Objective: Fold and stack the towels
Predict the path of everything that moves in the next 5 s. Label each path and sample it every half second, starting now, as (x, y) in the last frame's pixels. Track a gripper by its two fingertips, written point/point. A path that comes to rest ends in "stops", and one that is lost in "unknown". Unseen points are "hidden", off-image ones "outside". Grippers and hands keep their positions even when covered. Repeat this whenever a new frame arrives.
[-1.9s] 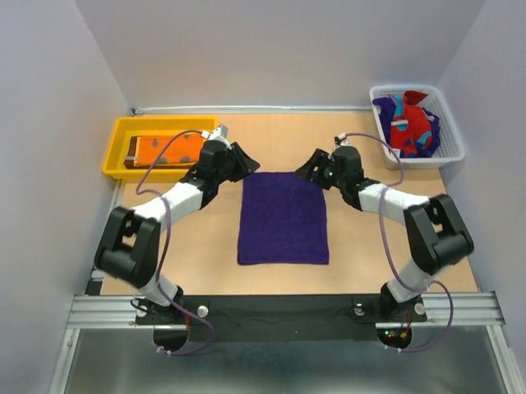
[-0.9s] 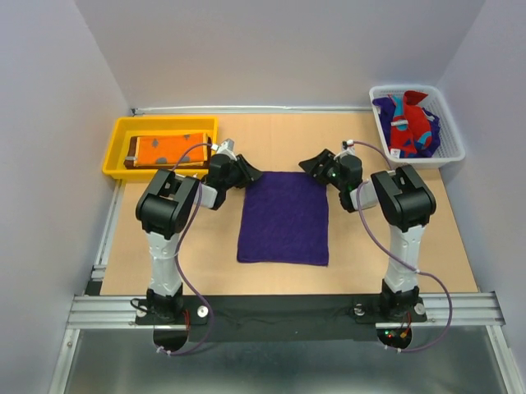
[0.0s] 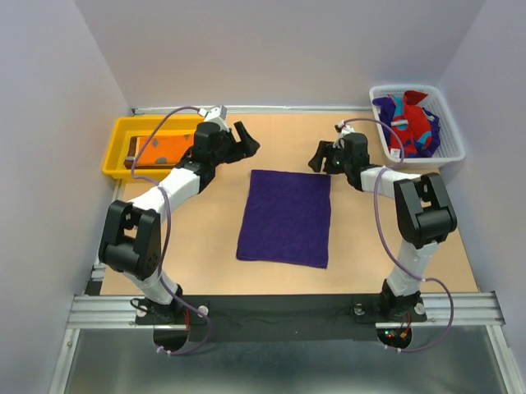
robot's left gripper: (239, 150)/(258, 145) (209, 157)/(235, 159) (208, 162)/(234, 164) (212, 167)/(237, 171) (227, 161)/(251, 169) (246, 158)/(261, 167) (254, 166)/(262, 172) (255, 170)/(262, 174) (250, 168)/(260, 174) (251, 169)/(256, 172) (254, 171)/(254, 171)
robot's right gripper: (309, 164)/(323, 164) (317, 172)/(328, 167) (321, 180)/(330, 175) (323, 178)/(331, 174) (323, 178)/(327, 176) stops

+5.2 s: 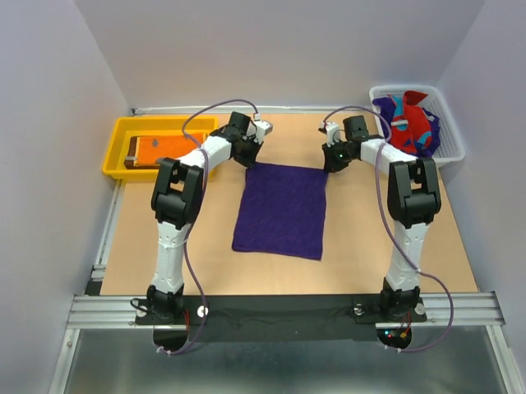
purple towel: (281, 211) (282, 199) (280, 198) (279, 206) (279, 219) (277, 221) (277, 222) (277, 222) (277, 222) (280, 223) (283, 223)
robot's left gripper: (254, 165)/(254, 165) (251, 157)/(251, 157) (247, 153)/(247, 153) (244, 169)/(244, 169) (241, 205)/(241, 205) (239, 213)/(239, 213) (238, 223)/(238, 223) (235, 221)/(250, 221) (249, 239)/(252, 239) (243, 251)/(245, 250) (239, 237)/(249, 233)
robot's right gripper: (324, 171)/(324, 171) (323, 159)/(323, 159) (324, 158)/(324, 158) (321, 177)/(321, 177) (323, 193)/(323, 193) (319, 210)/(319, 210) (318, 218)/(318, 218) (307, 223)/(313, 221) (311, 238)/(315, 238) (321, 232)/(325, 234) (308, 215)/(315, 217)

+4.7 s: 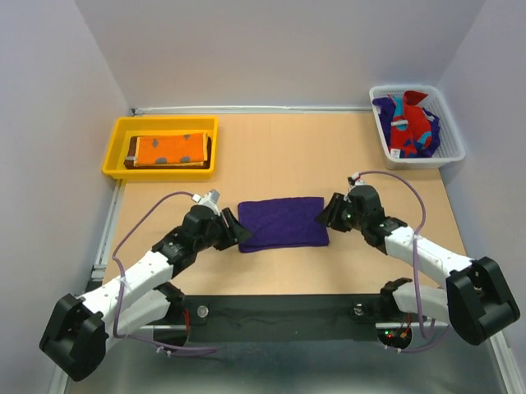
robot's left gripper: (241, 238)/(251, 234) (240, 239)/(247, 236) (235, 239)/(244, 235) (241, 237)/(245, 236) (243, 237)/(249, 235) (242, 236)/(249, 235) (245, 239)/(245, 239) (243, 248)/(243, 248) (236, 247)/(251, 242) (244, 215)/(249, 212) (243, 211)/(252, 206)
robot's right gripper: (314, 219)/(321, 221) (306, 216)/(313, 218) (306, 221)/(312, 222) (306, 221)/(312, 223) (306, 223)/(312, 225) (305, 226)/(312, 227) (305, 225)/(311, 226) (310, 232)/(316, 234) (307, 220)/(317, 224) (297, 198)/(306, 201) (306, 194)/(315, 198)

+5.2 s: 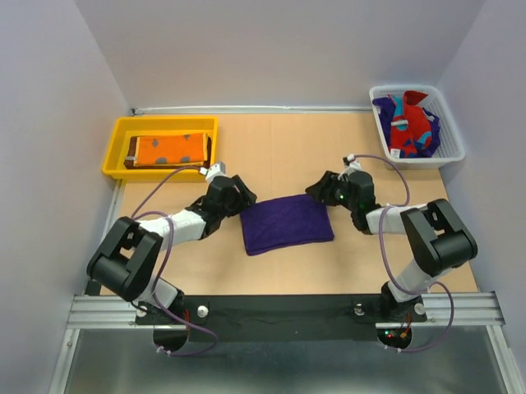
purple towel: (286, 223) (286, 223) (285, 222) (284, 223) (284, 225) (288, 220) (288, 220) (286, 218) (285, 215) (257, 192) (224, 164)
robot's left gripper: (241, 203)/(255, 196) (209, 187)/(231, 175) (188, 205)/(211, 194) (190, 205)/(213, 195) (199, 220)/(221, 209) (225, 228)/(244, 216) (242, 231)/(258, 218) (252, 229)/(259, 222) (256, 218)/(256, 218) (220, 165)/(221, 165) (191, 134)/(191, 134)
robot's right gripper: (305, 190)/(316, 191) (263, 220)/(274, 210) (242, 255)/(248, 241) (243, 258)/(247, 249) (249, 252)/(249, 252) (250, 236)/(250, 236) (249, 236)/(249, 236) (248, 234)/(248, 234) (244, 244)/(263, 227) (265, 238)/(286, 222) (270, 242)/(291, 226)

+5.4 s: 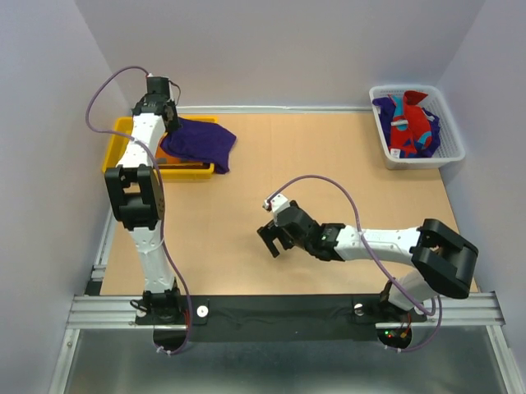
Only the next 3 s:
purple towel: (199, 144) (184, 145) (174, 147) (170, 149) stops
robot's left gripper: (171, 130)/(171, 130) (149, 132)/(150, 132) (146, 142)/(147, 142) (124, 146)/(142, 143) (125, 144)/(151, 135) (120, 149)/(152, 140) (110, 195)/(143, 183)
robot's right gripper: (267, 241)/(287, 223) (266, 242)/(286, 224) (267, 243)/(286, 224) (268, 242)/(287, 224) (302, 194)/(329, 188) (371, 162)/(402, 172) (408, 183)/(440, 192)

